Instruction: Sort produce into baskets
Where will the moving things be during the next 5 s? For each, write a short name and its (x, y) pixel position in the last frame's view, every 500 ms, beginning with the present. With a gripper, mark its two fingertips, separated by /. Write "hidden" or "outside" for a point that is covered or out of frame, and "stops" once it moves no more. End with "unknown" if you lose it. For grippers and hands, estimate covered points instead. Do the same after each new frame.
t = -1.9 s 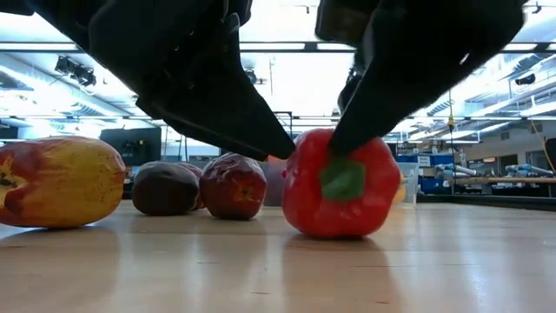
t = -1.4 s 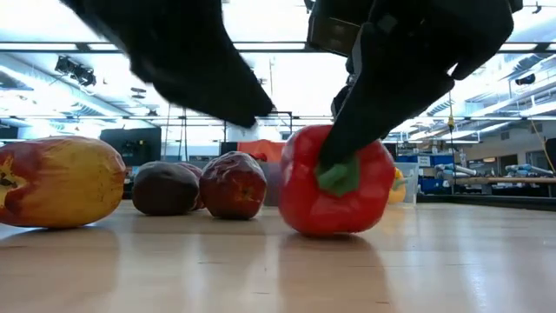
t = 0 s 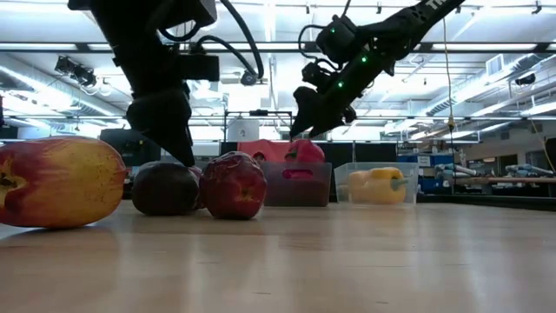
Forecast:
wrinkled red apple: (233, 186) (233, 186) (233, 186) (233, 186) (233, 186) (233, 186) (234, 186) (239, 185) (246, 185) stops
wrinkled reddish-purple plum: (183, 187) (183, 187) (183, 187) (183, 187) (183, 187) (183, 187) (169, 187) (149, 186) stops
robot's left gripper: (191, 146)/(192, 165) (192, 144)/(192, 164) (184, 146)/(183, 146) (208, 129)/(207, 120) (211, 141)/(211, 132) (200, 159)/(202, 159) (195, 164)/(194, 164) (179, 140)/(178, 138) (174, 145)/(170, 141) (164, 148)/(163, 149) (162, 154)/(145, 162)
robot's right gripper: (290, 134)/(309, 135) (293, 101)/(310, 108) (293, 94)/(304, 112) (268, 115)/(277, 136) (238, 128)/(253, 147) (235, 117)/(251, 136) (236, 149)/(253, 168) (239, 111)/(249, 143) (259, 175)/(274, 181) (257, 172)/(271, 179) (257, 174)/(269, 181)

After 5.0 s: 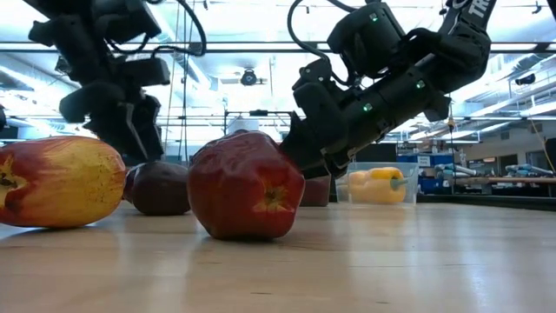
wrinkled reddish-purple plum: (148, 186) (148, 185) (152, 185) (156, 185) (157, 185) (162, 182) (184, 166) (206, 150) hidden hidden hidden
robot's left gripper: (162, 154)/(145, 162) (150, 198)/(117, 213) (155, 179)/(146, 184) (195, 146)/(192, 146) (202, 171)/(201, 169) (196, 193)/(193, 195) (219, 140)/(219, 144) (213, 151)/(220, 154) (201, 169)/(209, 178) (208, 125)/(218, 125) (141, 115)/(132, 98)
robot's right gripper: (257, 174)/(269, 181) (258, 174)/(269, 181) (258, 173)/(269, 181) (259, 169)/(271, 177) (254, 157)/(266, 167) (254, 157)/(266, 167) (254, 157)/(266, 167) (255, 156)/(268, 166) (256, 154)/(273, 164) (255, 153)/(274, 166) (250, 137)/(269, 156)

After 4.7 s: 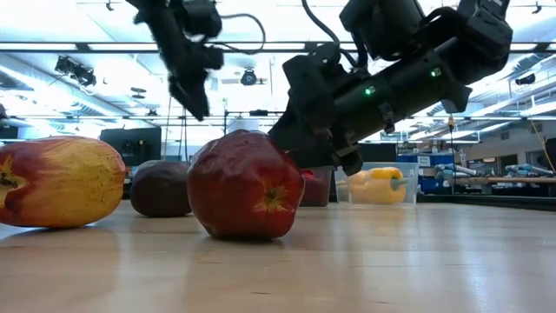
dark purple plum: (162, 189) (162, 189) (162, 189) (164, 189) (169, 185) (173, 158) (185, 146) (189, 152) (182, 181) stops
robot's left gripper: (202, 120)/(208, 116) (120, 110)/(105, 89) (173, 136)/(159, 134) (184, 174)/(168, 187) (176, 186)/(172, 190) (176, 153)/(178, 151) (193, 125)/(200, 125) (187, 141)/(198, 142) (176, 149)/(192, 151) (165, 152)/(171, 140) (98, 136)/(89, 113)
robot's right gripper: (254, 152)/(273, 166) (251, 133)/(270, 154) (257, 123)/(276, 144) (252, 121)/(269, 145) (251, 117)/(269, 143) (251, 115)/(269, 141) (249, 107)/(267, 134) (256, 107)/(276, 127) (255, 103)/(276, 119) (257, 114)/(277, 126) (268, 142)/(287, 143)

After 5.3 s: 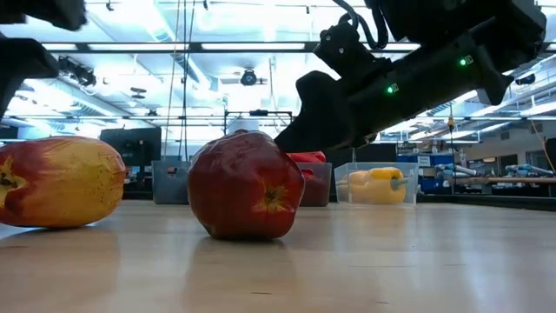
red and yellow mango: (54, 182) (54, 182) (54, 182) (54, 182) (63, 182) (63, 182) (63, 182) (63, 182) (63, 182) (63, 182) (78, 182)
small dark red peach: hidden hidden hidden hidden (145, 102) (182, 129) (191, 139) (182, 177) stops
robot's left gripper: outside outside outside outside (163, 104)/(143, 107) (190, 127)/(191, 133) (199, 127)/(204, 133) (186, 130)/(195, 137) (181, 124)/(182, 120) (157, 94)/(117, 76) (123, 125)/(15, 129)
robot's right gripper: (270, 148)/(288, 147) (267, 150)/(283, 150) (264, 152)/(279, 153) (263, 148)/(278, 151) (260, 141)/(275, 145) (260, 141)/(275, 145) (260, 140)/(275, 145) (260, 140)/(275, 146) (259, 139)/(275, 146) (256, 132)/(272, 140) (256, 131)/(272, 139)

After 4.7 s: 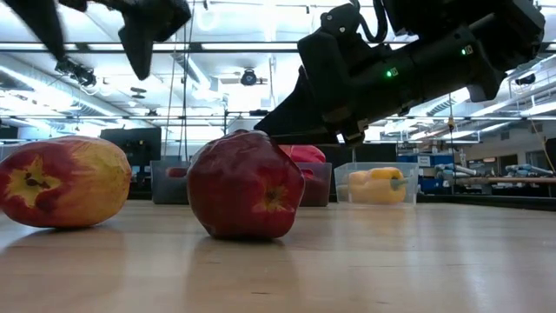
red and yellow mango: (63, 182) (88, 182) (102, 182) (109, 182) (115, 183) (118, 183) (147, 157) (194, 116) (205, 148) (207, 167) (207, 170)
robot's left gripper: (146, 80)/(68, 62) (126, 154)/(29, 167) (158, 135)/(78, 152) (181, 102)/(93, 121) (166, 142)/(75, 156) (160, 184)/(70, 195) (177, 185)/(119, 198) (207, 121)/(188, 131) (206, 130)/(216, 138) (197, 137)/(209, 143) (213, 78)/(221, 65)
robot's right gripper: (256, 131)/(272, 139) (256, 133)/(273, 140) (259, 139)/(275, 145) (259, 139)/(275, 145) (258, 140)/(275, 147) (261, 148)/(278, 153) (262, 150)/(280, 155) (265, 149)/(284, 153) (265, 151)/(284, 154) (263, 153)/(282, 156) (259, 127)/(278, 133)

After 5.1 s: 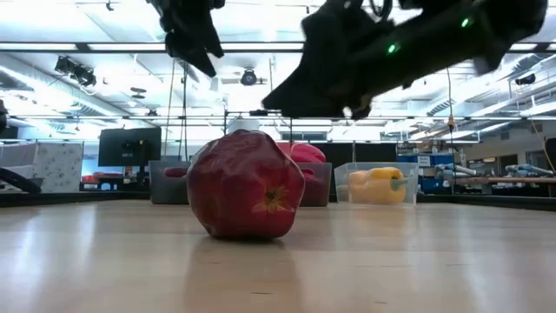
wrinkled red apple: (246, 185) (246, 186) (247, 186) (239, 182) (228, 171) (216, 137) (193, 129) (184, 158) stops
robot's left gripper: (214, 76)/(221, 58) (256, 74)/(238, 54) (288, 135)/(234, 138) (278, 177)/(220, 189) (255, 159)/(223, 168) (238, 114)/(226, 121) (192, 111)/(196, 120) (187, 125)/(193, 138) (206, 73)/(215, 71) (199, 73)/(197, 54) (193, 97)/(189, 85)
robot's right gripper: (262, 108)/(280, 116) (321, 103)/(335, 104) (337, 118)/(353, 117) (337, 119)/(353, 119) (337, 119)/(353, 119) (338, 120)/(353, 119) (337, 119)/(354, 120) (337, 120)/(354, 121) (334, 136)/(350, 138) (325, 108)/(339, 108) (292, 130)/(307, 138)

